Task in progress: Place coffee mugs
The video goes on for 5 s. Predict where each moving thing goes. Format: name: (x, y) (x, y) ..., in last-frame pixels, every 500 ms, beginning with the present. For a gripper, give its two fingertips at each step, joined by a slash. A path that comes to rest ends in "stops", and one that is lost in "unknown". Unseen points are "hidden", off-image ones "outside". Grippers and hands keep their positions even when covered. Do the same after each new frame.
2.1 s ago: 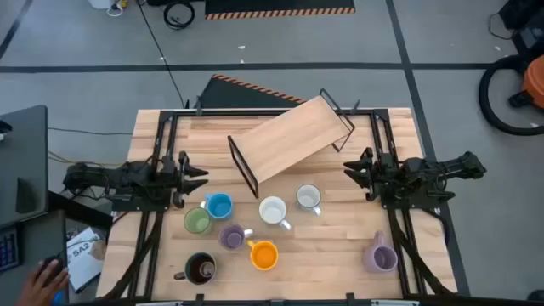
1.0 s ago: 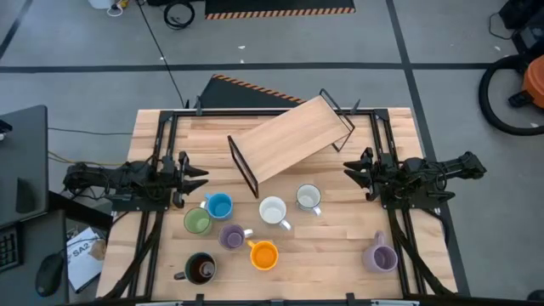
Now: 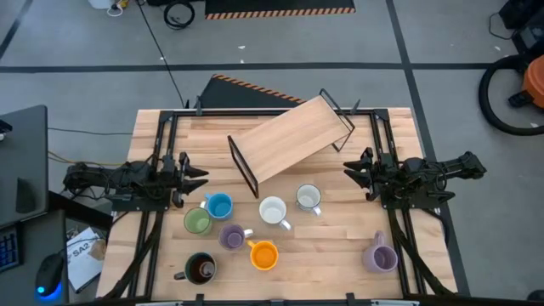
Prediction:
robot's left gripper: (209, 174)/(208, 181) (208, 178)/(206, 184) (210, 190)/(207, 195) (212, 189)/(212, 195) (202, 204)/(202, 211) (191, 216)/(192, 224) (193, 227)/(194, 236) (200, 225)/(201, 233) (198, 227)/(199, 235) (198, 228)/(199, 234) (197, 228)/(198, 230)
robot's right gripper: (343, 170)/(343, 164) (349, 165)/(348, 158) (355, 154)/(355, 148) (343, 159)/(344, 152) (328, 162)/(330, 155) (319, 168)/(321, 159) stops

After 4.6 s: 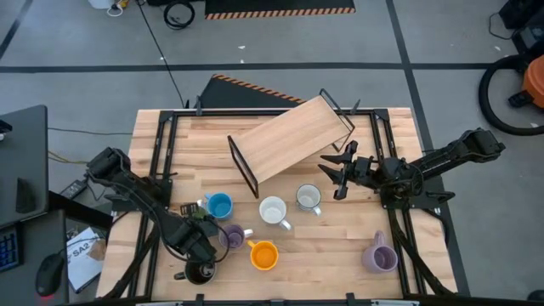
green mug: (196, 217) (196, 211) (195, 205) (203, 186) (226, 149) (245, 136) (252, 129) (252, 127) (253, 134) (253, 137) hidden
robot's left gripper: (198, 229)/(199, 233) (195, 227)/(196, 228) (187, 217)/(187, 219) (201, 191)/(201, 193) (222, 156)/(223, 157) (250, 138)/(251, 139) (253, 138)/(253, 139) (253, 134)/(254, 135) (258, 145)/(258, 146) (252, 150)/(252, 151) (251, 148)/(252, 149)
robot's right gripper: (317, 165)/(320, 156) (316, 165)/(318, 157) (316, 165)/(318, 157) (314, 167)/(316, 159) (314, 167)/(316, 160) (313, 167)/(315, 160) (314, 167)/(316, 160) (313, 167)/(315, 159) (309, 157)/(312, 149) stops

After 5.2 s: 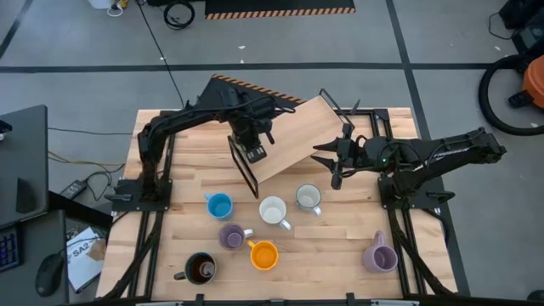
green mug: hidden (254, 140) (255, 138) (258, 135) (263, 134) hidden hidden hidden (265, 133) stops
robot's left gripper: (252, 149)/(253, 151) (253, 149)/(254, 152) (257, 145)/(260, 152) (266, 139)/(268, 146) (274, 135)/(276, 142) (272, 130)/(274, 140) (274, 135)/(274, 146) (272, 154)/(271, 166) (248, 155)/(250, 166) (243, 152)/(246, 162) (239, 134)/(243, 144)
robot's right gripper: (310, 157)/(313, 148) (310, 156)/(312, 148) (310, 156)/(312, 148) (310, 156)/(312, 148) (310, 156)/(312, 148) (310, 156)/(312, 147) (309, 158)/(311, 149) (308, 161)/(310, 152) (297, 161)/(299, 152) (282, 152)/(284, 143) (274, 136)/(276, 127)

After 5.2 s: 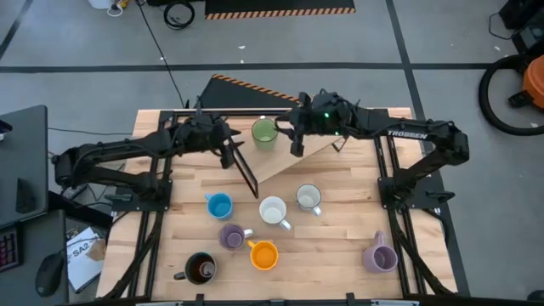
green mug: (265, 133) (266, 133) (275, 130) (280, 128) (284, 127) (284, 127) (285, 126) (287, 125) (289, 123) (290, 121) (295, 110)
robot's left gripper: (242, 133)/(245, 142) (251, 134)/(254, 142) (260, 133)/(264, 141) (268, 131)/(271, 140) (270, 134)/(273, 142) (256, 129)/(258, 139) (247, 127)/(250, 136) stops
robot's right gripper: (274, 129)/(276, 120) (280, 121)/(282, 113) (289, 117)/(291, 109) (290, 124)/(291, 115) (285, 133)/(285, 124) (284, 139)/(284, 127) (287, 138)/(287, 128) (287, 136)/(286, 129) (292, 132)/(291, 127) (290, 135)/(290, 132) (295, 126)/(294, 124)

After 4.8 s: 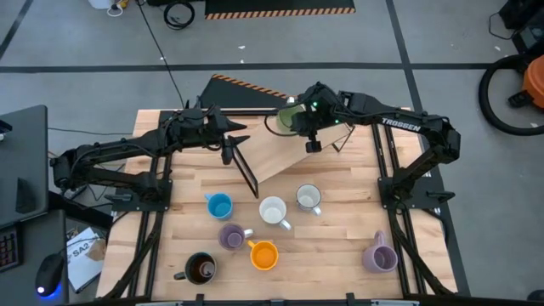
green mug: (291, 116) (301, 101) (312, 101) (318, 101) (319, 100) (320, 100) (321, 100) (321, 99) (321, 99) hidden (321, 99)
robot's left gripper: (247, 127)/(250, 137) (247, 127)/(250, 137) (247, 127)/(250, 136) (247, 127)/(250, 136) (247, 127)/(250, 136) (247, 128)/(250, 137) (247, 128)/(250, 137) (248, 129)/(250, 138) (243, 165)/(240, 174) (232, 181)/(232, 190) (217, 198)/(217, 208)
robot's right gripper: (291, 130)/(290, 128) (303, 116)/(302, 114) (313, 111)/(313, 109) (317, 110)/(317, 108) (317, 110)/(317, 105) (320, 108)/(320, 102) (322, 110)/(322, 104) (320, 105)/(321, 98) (312, 114)/(313, 107) (307, 125)/(307, 118) (296, 133)/(297, 126)

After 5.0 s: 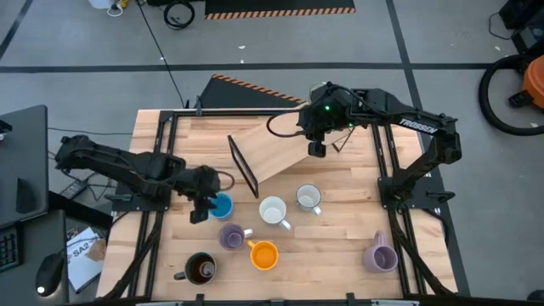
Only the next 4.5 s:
blue mug: (219, 206) (219, 206) (219, 201) (219, 197) (225, 182) (234, 160) (255, 147) (257, 150) stops
robot's left gripper: (217, 198)/(217, 208) (215, 211)/(212, 221) (215, 212)/(212, 220) (212, 208)/(211, 210) (212, 198)/(211, 200) (227, 171)/(226, 173) (249, 154)/(248, 156) (247, 159)/(246, 161) (248, 158)/(246, 162) (252, 153)/(248, 160)
robot's right gripper: (296, 133)/(297, 126) (295, 140)/(295, 132) (291, 153)/(291, 146) (288, 158)/(287, 151) (286, 158)/(286, 150) (293, 148)/(293, 140) (297, 140)/(297, 133) (298, 141)/(298, 134) (297, 143)/(297, 136) (296, 148)/(296, 140)

